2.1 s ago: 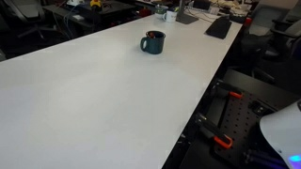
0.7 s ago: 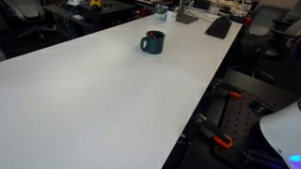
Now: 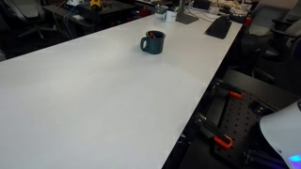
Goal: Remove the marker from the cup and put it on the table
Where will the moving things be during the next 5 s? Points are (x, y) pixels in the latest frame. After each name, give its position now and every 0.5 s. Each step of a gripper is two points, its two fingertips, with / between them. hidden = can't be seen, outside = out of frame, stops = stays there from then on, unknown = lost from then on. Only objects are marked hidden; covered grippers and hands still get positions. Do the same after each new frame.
gripper: outside outside outside outside (156, 13)/(139, 10) (158, 25)/(142, 22) (157, 30)/(144, 28) (160, 31)/(147, 29) (160, 34)/(148, 32) (159, 34)/(147, 33) (157, 35)/(147, 32)

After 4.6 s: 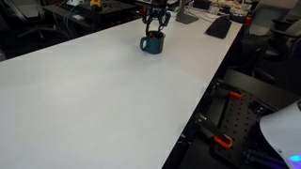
gripper: (158, 34)/(147, 33) (157, 35)/(147, 33) (157, 39)/(147, 37) (157, 40)/(147, 38) (156, 38)/(147, 36) (156, 27)/(146, 25) (161, 25)/(147, 22) (162, 27)/(148, 24) (159, 30)/(150, 28) (160, 33)/(149, 31) (159, 35)/(149, 32)

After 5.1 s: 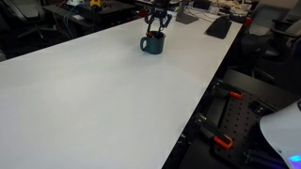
orange-capped marker: (153, 41) (151, 41) (149, 41) (147, 41) (147, 38) (144, 23) (148, 33) (150, 40) (153, 45) (156, 50) (163, 59)
gripper: (158, 35)/(149, 32) (157, 35)/(147, 32) (151, 38)/(142, 35) (147, 38)/(144, 37) (147, 35)/(144, 33) (143, 19)/(140, 18) (150, 31)/(146, 31) (159, 46)/(155, 47) (159, 47)/(155, 48) (165, 53)/(161, 55) (174, 62)/(171, 64)

